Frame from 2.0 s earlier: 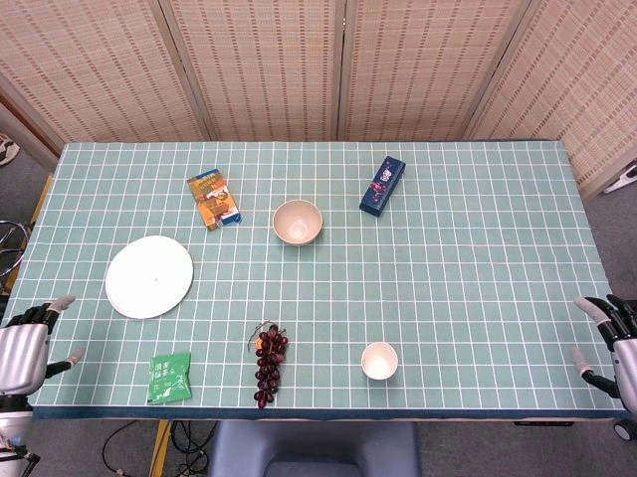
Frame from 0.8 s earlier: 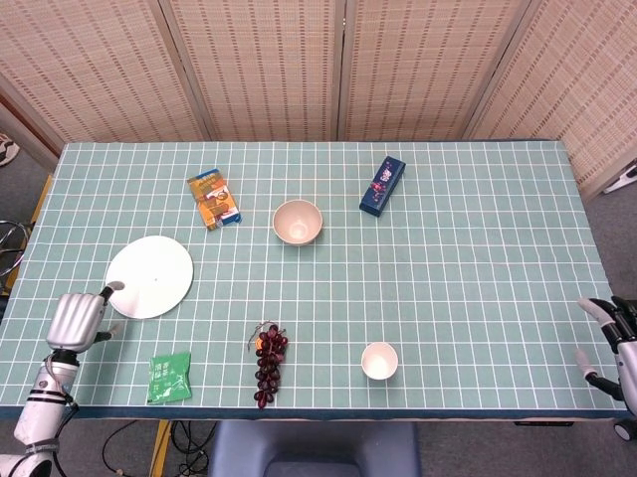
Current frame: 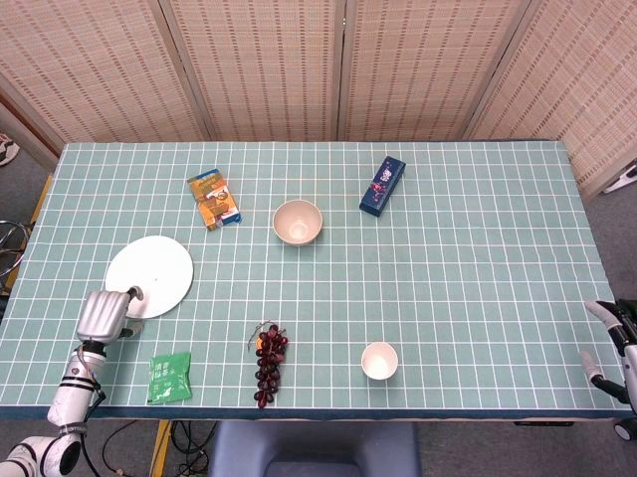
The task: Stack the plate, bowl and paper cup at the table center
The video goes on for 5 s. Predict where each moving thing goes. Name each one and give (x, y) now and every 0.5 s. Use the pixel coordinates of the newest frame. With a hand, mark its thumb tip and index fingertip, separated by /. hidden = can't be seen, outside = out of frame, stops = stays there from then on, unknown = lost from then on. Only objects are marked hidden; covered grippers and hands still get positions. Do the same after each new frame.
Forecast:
white plate: (149, 277) (149, 277) (150, 271) (150, 258) (158, 246) (191, 242) (251, 265) (269, 274) (271, 272) (270, 277) (268, 282)
left robot hand: (141, 324)/(141, 298) (142, 321)/(142, 296) (144, 315)/(143, 294) (142, 297)/(142, 285) (140, 272)/(140, 262) (165, 266)/(165, 257) (220, 289)/(225, 279) (241, 293)/(249, 284) (244, 295)/(254, 282) (243, 303)/(257, 277) (229, 306)/(244, 260)
right robot hand: (583, 353)/(584, 304) (586, 354)/(588, 305) (587, 355)/(592, 306) (589, 355)/(594, 306) (591, 355)/(596, 304) (590, 355)/(594, 305) (593, 357)/(598, 308) (600, 359)/(605, 310) (603, 360)/(609, 311) stops

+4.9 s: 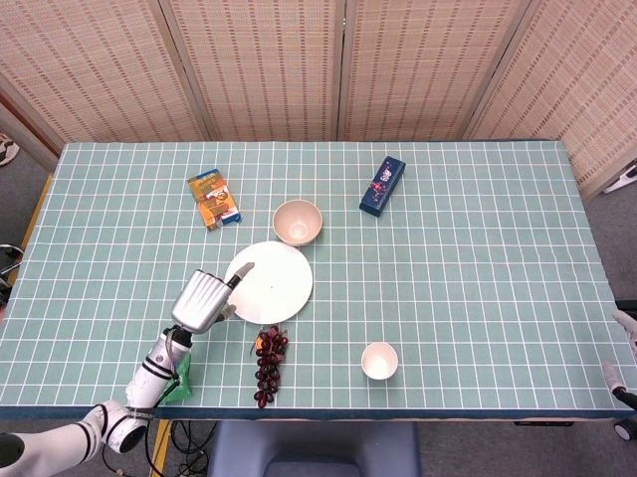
left robot hand: (235, 307)/(253, 264) (203, 304)/(210, 243) (131, 310)/(124, 250) (102, 327)/(93, 268) (92, 338)/(82, 280) (85, 343)/(76, 285) (69, 348)/(56, 291) (59, 352)/(43, 295) (57, 354)/(39, 295) stops
right robot hand: (605, 363)/(613, 313) (598, 359)/(602, 309) (568, 346)/(562, 296) (518, 326)/(497, 280) (439, 286)/(416, 252) (371, 260)/(349, 234) (337, 255)/(323, 233) (319, 251)/(305, 230) (315, 249)/(300, 230) (315, 248)/(300, 229) (319, 246)/(304, 226)

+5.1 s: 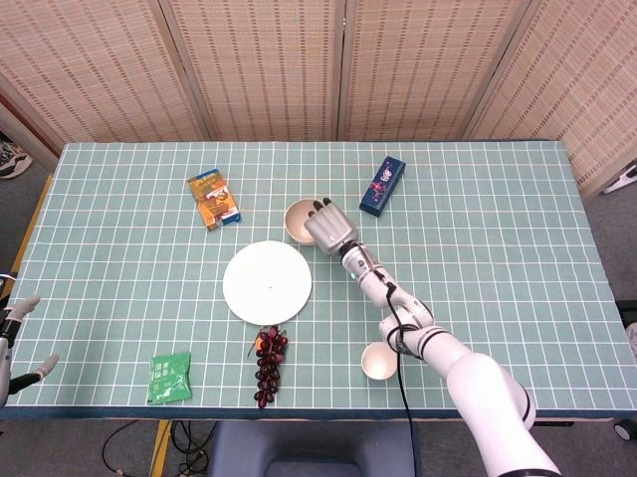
beige bowl: (308, 222) (298, 229) (279, 259) (267, 275) stops
white paper cup: (379, 361) (379, 361) (379, 361) (379, 361) (379, 361) (379, 361) (379, 361) (379, 361) (379, 361) (381, 362) (357, 338)
left robot hand: (57, 356)/(39, 298) (58, 354)/(41, 296) (58, 357)/(41, 298) (57, 359)/(39, 300) (59, 357)/(42, 298) (66, 354)/(52, 294) (70, 352)/(61, 292) (71, 360)/(65, 299) (72, 364)/(67, 303) (69, 365)/(63, 304) (62, 365)/(55, 305)
right robot hand: (320, 245)/(306, 226) (317, 254)/(301, 235) (297, 282)/(281, 264) (284, 297)/(263, 278) (293, 300)/(255, 267) (354, 302)/(303, 263) (399, 351)/(343, 309) (401, 382)/(344, 348) (401, 387)/(343, 352) (398, 379)/(359, 353) (371, 353)/(337, 329)

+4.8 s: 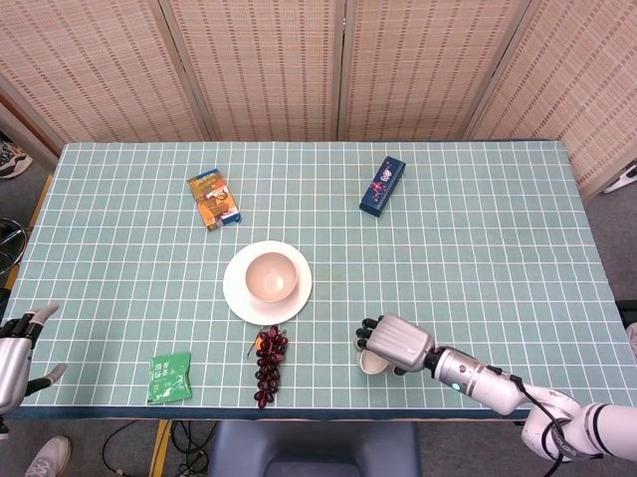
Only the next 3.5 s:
white paper cup: (376, 356) (327, 312) (289, 285) (272, 275) stops
left robot hand: (65, 365)/(58, 305) (59, 366)/(51, 306) (51, 369)/(41, 309) (46, 371)/(35, 311) (46, 371)/(34, 310) (46, 369)/(35, 308) (51, 364)/(41, 304) (60, 363)/(50, 303)
right robot hand: (391, 371)/(356, 347) (340, 327)/(309, 301) (298, 300)/(273, 273) (281, 290)/(256, 262) (291, 283)/(260, 248) (324, 274)/(289, 232) (432, 287)/(409, 240) (523, 328)/(514, 279)

